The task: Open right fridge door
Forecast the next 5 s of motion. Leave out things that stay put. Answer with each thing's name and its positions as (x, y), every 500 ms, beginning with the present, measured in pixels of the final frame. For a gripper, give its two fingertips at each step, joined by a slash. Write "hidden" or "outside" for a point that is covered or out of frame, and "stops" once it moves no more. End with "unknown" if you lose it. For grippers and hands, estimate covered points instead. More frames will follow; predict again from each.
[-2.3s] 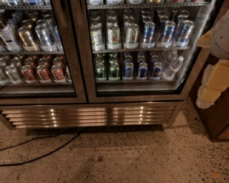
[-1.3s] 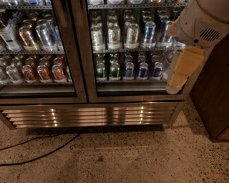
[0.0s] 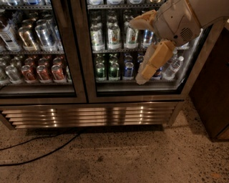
steel-framed glass fridge door: (142, 48) (142, 48) (142, 48) (142, 48) (142, 48) (142, 48) (142, 48) (142, 48) (142, 48) (147, 50) (161, 54)
robot gripper: (130, 23)/(139, 83) (121, 27)/(132, 83) (114, 28)/(124, 83) (109, 26)/(116, 82) (108, 25)/(114, 81) (110, 24)/(111, 77) (111, 24)/(110, 74) (111, 24)/(109, 71) (111, 24)/(109, 69) (111, 24)/(108, 66) (111, 17)/(104, 60)

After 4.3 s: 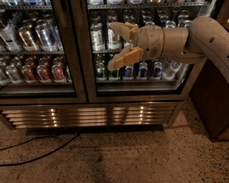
steel-framed glass fridge door: (142, 48) (156, 52) (162, 57) (163, 61) (165, 66) (141, 61) (141, 61) (153, 63) (151, 65) (138, 63) (138, 63)
robot gripper: (111, 26)/(109, 69) (111, 19)/(105, 62) (110, 17)/(104, 60) (109, 19)/(104, 60) (111, 23)/(106, 60) (105, 25)/(104, 60) (104, 25)/(103, 61) (105, 23)/(100, 64) (105, 27)/(100, 64) (100, 30)/(98, 65) (97, 29)/(94, 69)

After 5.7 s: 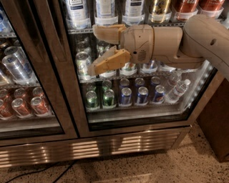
steel-framed glass fridge door: (138, 63) (152, 68) (149, 68) (138, 66) (134, 66) stops
robot gripper: (94, 28)/(89, 73) (95, 32)/(89, 74) (94, 34)/(89, 75) (92, 35)/(88, 75) (88, 35)/(82, 80) (85, 34)/(78, 83) (82, 43)/(71, 98) (78, 57)/(63, 120) (74, 70)/(55, 141) (74, 79)/(56, 149) (69, 63)/(50, 131)

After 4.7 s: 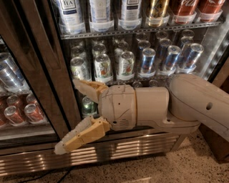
steel-framed glass fridge door: (134, 66) (134, 66) (134, 66) (134, 66) (134, 66) (134, 66) (134, 66) (134, 66) (134, 66) (137, 66) (148, 69)
robot gripper: (74, 82)/(56, 151) (66, 53)/(47, 121) (62, 43)/(43, 110) (53, 39)/(32, 108) (33, 31)/(10, 102) (40, 34)/(16, 104) (64, 41)/(37, 109) (63, 38)/(35, 101) (62, 35)/(33, 93) (60, 34)/(29, 89) (57, 38)/(21, 90)

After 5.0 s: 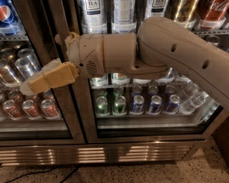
steel-framed glass fridge door: (148, 69) (148, 69) (146, 67) (144, 65) (140, 62) (124, 60) (92, 63) (58, 73) (44, 81) stops
robot gripper: (57, 38)/(21, 90) (55, 38)/(18, 85) (56, 37)/(26, 68) (57, 36)/(35, 53) (58, 36)/(36, 52) (50, 40)/(33, 53) (28, 53)/(25, 58) (24, 61)/(22, 64) (24, 61)/(22, 64) (30, 85)/(28, 88) (36, 109)/(35, 112)

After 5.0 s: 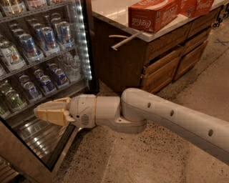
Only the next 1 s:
steel-framed glass fridge door: (44, 83) (59, 80) (103, 69)
robot gripper: (36, 109)/(35, 112) (17, 129)/(16, 134) (0, 163)/(0, 171)

